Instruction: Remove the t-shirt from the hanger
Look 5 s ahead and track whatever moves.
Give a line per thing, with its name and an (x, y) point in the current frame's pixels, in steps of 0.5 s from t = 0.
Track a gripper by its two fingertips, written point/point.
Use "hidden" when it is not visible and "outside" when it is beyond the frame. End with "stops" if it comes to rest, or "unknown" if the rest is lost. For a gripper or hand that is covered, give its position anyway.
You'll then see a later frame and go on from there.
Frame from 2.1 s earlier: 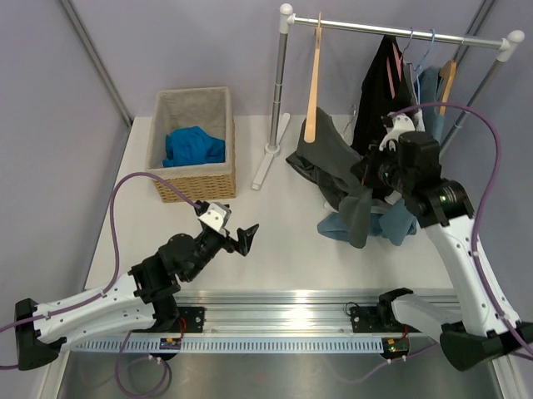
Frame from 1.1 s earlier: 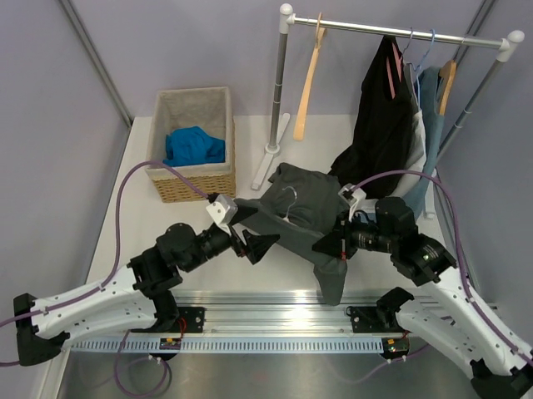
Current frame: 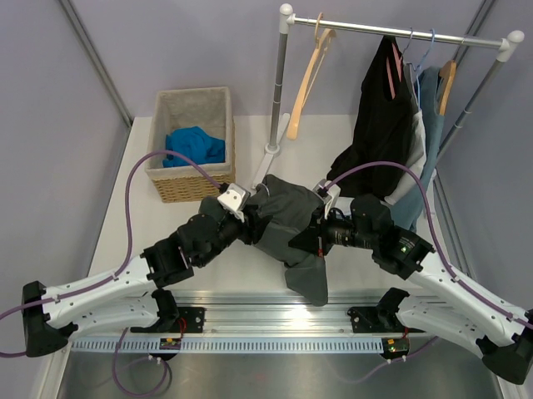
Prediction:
dark grey t-shirt: (277, 228) (273, 228) (266, 228) (255, 228) (247, 231) (239, 234) (232, 236) (236, 238) (252, 236) (261, 238) (263, 240)
cream hanger with metal hook: (260, 221) (257, 221) (246, 221) (225, 217) (215, 215) (203, 211) (197, 208) (212, 213) (251, 230) (255, 254) (247, 269)
robot's left gripper: (258, 206)/(272, 215) (260, 209)/(260, 209) (250, 208)/(250, 208) (225, 201)/(225, 202) (217, 202)/(217, 202) (207, 199)/(207, 199) (189, 195)/(189, 195) (194, 190)/(194, 190) (244, 200)/(244, 200) (258, 221)/(258, 221) (256, 231)/(256, 231)
robot's right gripper: (290, 242)/(290, 242) (286, 240)/(288, 238) (278, 242)/(289, 229) (283, 245)/(290, 237) (288, 248)/(288, 248) (296, 238)/(296, 238) (300, 236)/(300, 236) (294, 245)/(294, 245) (282, 222)/(282, 222) (286, 213)/(286, 213) (293, 208)/(293, 208)

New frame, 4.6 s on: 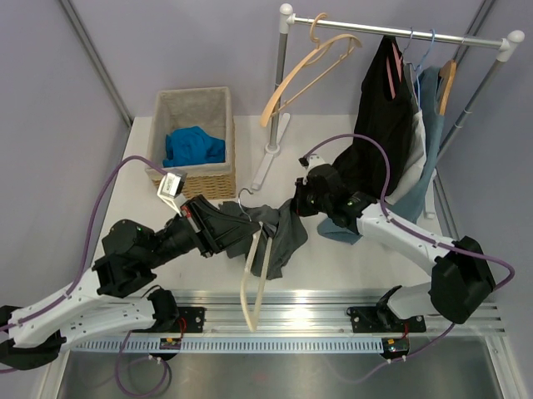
cream hanger with metal hook: (255, 259) (244, 272) (242, 273) (265, 244) (266, 234) (267, 232) (268, 230) (282, 218) (317, 181) (352, 119) (374, 55)
robot's left gripper: (259, 224)/(259, 224) (256, 234)/(256, 234) (250, 237)/(250, 237) (256, 212)/(256, 212) (255, 209)/(255, 209) (254, 208)/(254, 208) (255, 206)/(255, 206) (239, 196)/(269, 207) (235, 201)/(264, 211) (247, 213)/(276, 225) (246, 218)/(273, 232)
robot's right gripper: (291, 206)/(291, 206) (293, 207)/(293, 207) (290, 210)/(297, 209) (312, 203)/(328, 192) (313, 235)/(322, 215) (298, 241)/(311, 225) (302, 244)/(302, 244) (312, 236)/(312, 236) (353, 216)/(353, 216) (378, 148)/(378, 148) (375, 107)/(375, 107)

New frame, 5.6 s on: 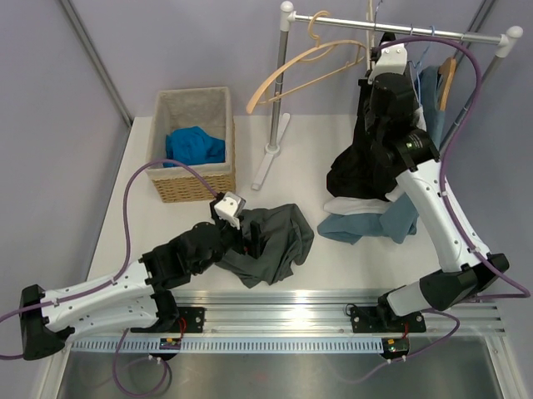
dark grey t-shirt: (263, 244) (263, 244) (263, 244) (263, 244) (263, 244) (262, 244) (239, 174) (204, 122) (181, 106) (187, 139) (193, 142)
cream hanger with metal hook: (371, 35) (359, 45) (354, 69) (355, 66) (352, 75) (357, 74) (360, 76) stops
bare wooden hanger: (309, 69) (309, 73) (309, 78) (319, 81) stops
robot's left gripper: (244, 218)/(271, 232) (243, 217)/(270, 232) (245, 218)/(272, 232) (255, 226)/(280, 242) (264, 238)/(289, 252) (274, 249)/(275, 249) (242, 166)/(243, 167) (181, 91)/(183, 91) (174, 85)/(175, 85) (188, 125)/(189, 125) (187, 128)/(206, 126)
robot's right gripper: (373, 91)/(373, 91) (356, 99)/(358, 99) (348, 119)/(383, 122) (309, 200)/(332, 198) (316, 196)/(337, 190) (318, 196)/(339, 189) (320, 197)/(340, 190) stops

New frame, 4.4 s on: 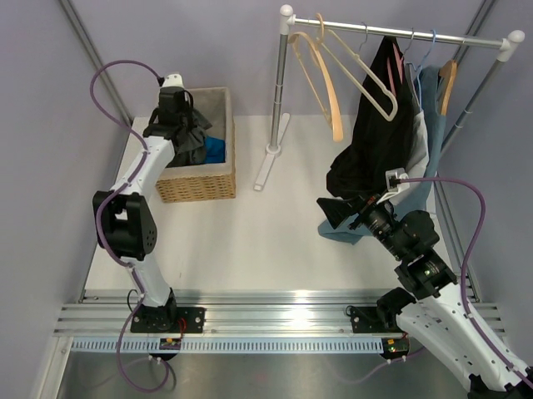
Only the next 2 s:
robot's left gripper: (184, 119)/(185, 119) (191, 126)/(202, 125) (179, 121)/(207, 116) (195, 135)/(223, 136) (241, 196)/(265, 207)
robot's right gripper: (319, 199)/(339, 191) (321, 199)/(341, 191) (322, 199)/(341, 191) (307, 202)/(327, 197) (303, 201)/(324, 196)

